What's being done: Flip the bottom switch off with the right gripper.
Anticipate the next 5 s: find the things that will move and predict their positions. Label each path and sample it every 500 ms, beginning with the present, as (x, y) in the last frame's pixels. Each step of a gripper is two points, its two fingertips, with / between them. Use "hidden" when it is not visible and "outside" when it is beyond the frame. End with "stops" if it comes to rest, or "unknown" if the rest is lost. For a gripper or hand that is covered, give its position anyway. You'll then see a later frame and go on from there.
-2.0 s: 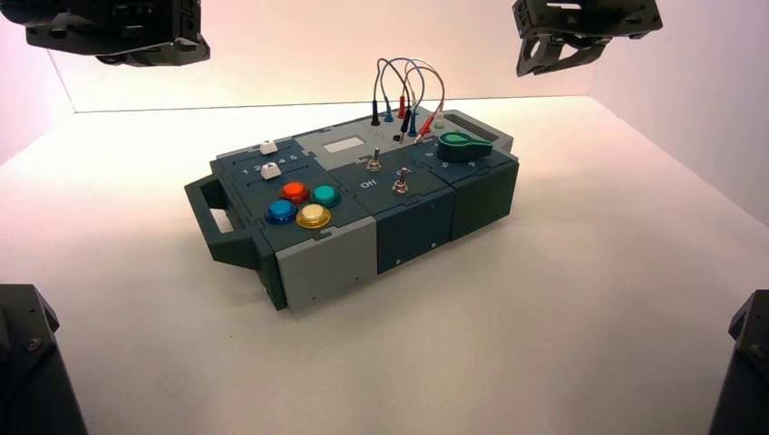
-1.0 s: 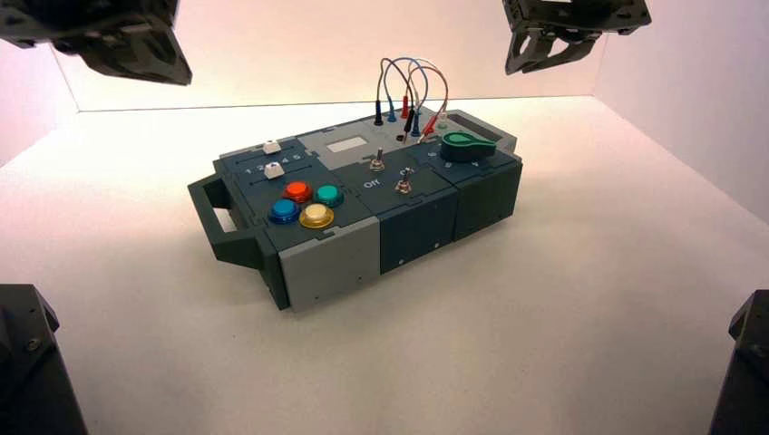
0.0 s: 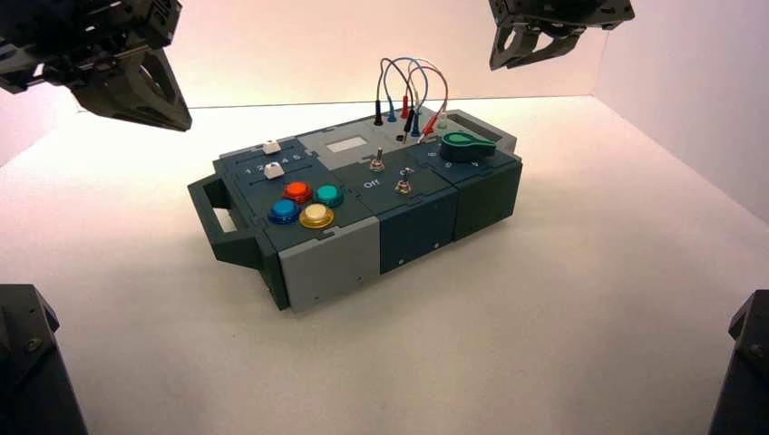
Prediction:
robot's left gripper: (176, 123)/(177, 123) (189, 152)/(189, 152) (212, 188)/(212, 188) (228, 194)/(229, 194) (230, 195)/(230, 195) (226, 212)/(226, 212) stops
robot's right gripper: (481, 60)/(526, 59) (461, 56)/(506, 56) (442, 57)/(486, 55) (438, 62)/(483, 61) (409, 82)/(454, 78) (408, 91)/(452, 86) (398, 94)/(443, 89) (419, 132)/(448, 128) (437, 138)/(437, 138) (430, 154)/(430, 153) (409, 162)/(409, 162)

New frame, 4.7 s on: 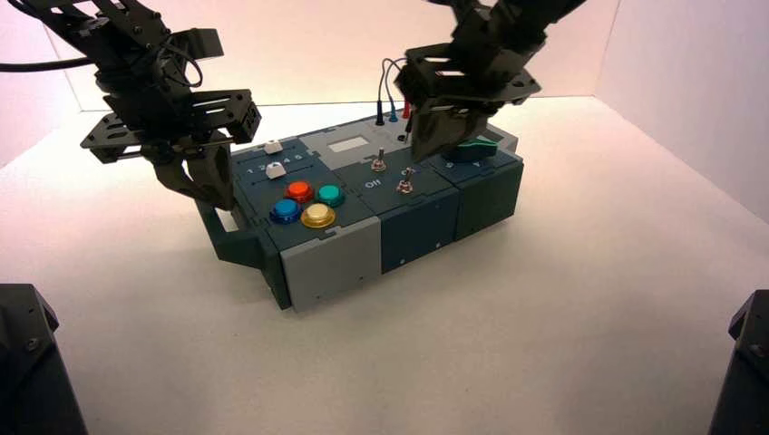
robot's left gripper: (229, 210)/(230, 210) (229, 210)/(230, 210) (229, 210)/(230, 210) (230, 210)/(230, 210) (229, 210)/(230, 210) (231, 210)/(232, 210) (232, 209)/(232, 209) (233, 208)/(234, 208) (233, 208)/(234, 208) (234, 204)/(234, 204) (238, 194)/(239, 194)
robot's right gripper: (414, 158)/(414, 158) (408, 161)/(409, 161) (409, 160)/(410, 160) (416, 163)/(417, 163) (418, 174)/(419, 174) (414, 177)/(414, 177) (409, 173)/(409, 173) (384, 179)/(384, 178) (382, 170)/(383, 169) (411, 103)/(411, 103) (438, 77)/(439, 77)

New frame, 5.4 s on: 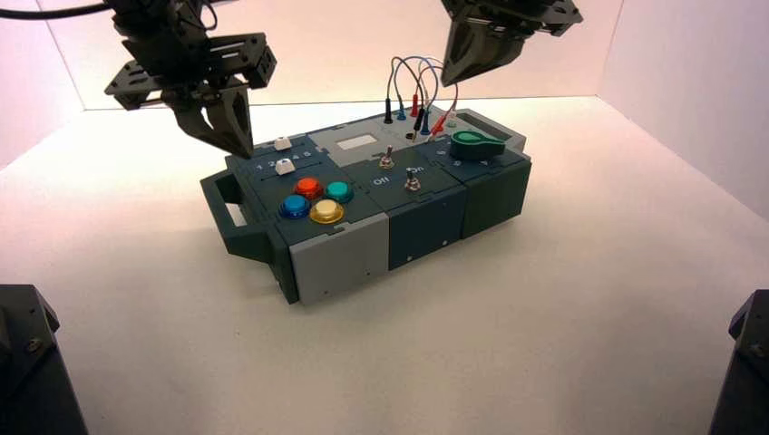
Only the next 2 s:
robot's left gripper: (249, 152)/(250, 152) (251, 99)/(252, 99) (232, 61)/(233, 61) (214, 70)/(215, 70) (203, 57)/(204, 57)
robot's right gripper: (448, 76)/(448, 76) (478, 62)/(478, 62) (566, 47)/(567, 47) (609, 52)/(610, 52) (628, 42)/(629, 42)

